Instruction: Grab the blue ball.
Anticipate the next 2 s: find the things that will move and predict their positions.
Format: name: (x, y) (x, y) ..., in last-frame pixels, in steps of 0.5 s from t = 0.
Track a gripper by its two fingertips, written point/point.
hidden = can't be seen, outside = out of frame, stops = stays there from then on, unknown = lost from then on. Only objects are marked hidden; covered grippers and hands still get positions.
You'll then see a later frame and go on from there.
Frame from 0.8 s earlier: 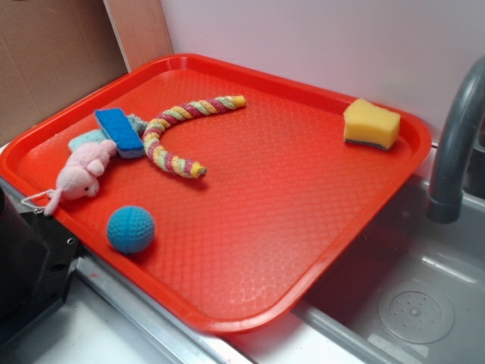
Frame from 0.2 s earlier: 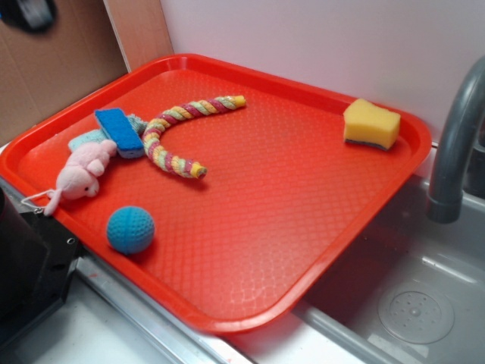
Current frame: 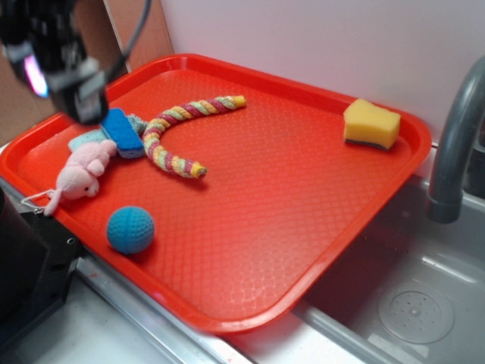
blue ball: (130, 230) (141, 228) (136, 223) (103, 136) hidden
robot's right gripper: (62, 104)/(99, 127) (115, 231)/(147, 264) (146, 245)/(168, 271) (114, 150)/(133, 168) (76, 5)/(100, 18)

